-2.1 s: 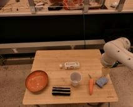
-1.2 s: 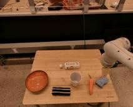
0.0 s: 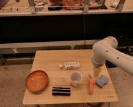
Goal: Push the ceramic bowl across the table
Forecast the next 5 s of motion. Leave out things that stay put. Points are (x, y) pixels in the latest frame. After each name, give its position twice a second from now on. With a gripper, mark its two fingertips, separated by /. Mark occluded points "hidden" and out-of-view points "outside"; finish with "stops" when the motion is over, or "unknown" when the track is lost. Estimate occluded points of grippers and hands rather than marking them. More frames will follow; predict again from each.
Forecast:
robot's right gripper: (94, 77)/(90, 62) (86, 77)/(81, 62) (80, 78)/(73, 63) (71, 79)/(64, 65) (65, 81)/(58, 68) (62, 83)/(54, 71) (60, 84)/(52, 73) (60, 84)/(51, 73) (59, 84)/(50, 73) (59, 84)/(50, 74) (57, 83)/(49, 75)

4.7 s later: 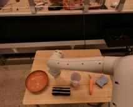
orange ceramic bowl: (37, 81) (37, 81) (37, 81) (37, 81) (37, 81) (37, 81) (37, 81) (37, 81) (37, 81) (38, 80) (40, 79)
robot's right gripper: (58, 84)/(49, 74) (56, 83)/(50, 76) (51, 80)/(50, 79) (48, 81)/(47, 80) (47, 80)/(46, 79) (47, 79)/(46, 79) (46, 79)/(45, 78) (46, 78)/(45, 78) (46, 78)/(45, 78) (47, 78)/(46, 78) (48, 78)/(47, 77)

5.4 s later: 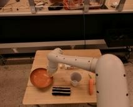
orange ceramic bowl: (42, 78) (44, 77) (48, 76) (52, 75) (55, 73) (59, 72) (63, 71) (65, 70) (67, 69) (69, 69) (70, 69)
white plastic bottle: (70, 66) (70, 66) (70, 66) (70, 66) (70, 65) (71, 65) (72, 64) (73, 62) (74, 61) stops
robot's right gripper: (50, 78)/(49, 77) (52, 77)/(52, 76) (55, 75)/(55, 75) (59, 74)/(58, 73) (62, 72)/(61, 72) (64, 71)/(63, 70) (68, 69)/(68, 68) (70, 68)/(69, 67) (72, 67)/(72, 67) (74, 68)/(73, 67) (74, 68)/(74, 67)

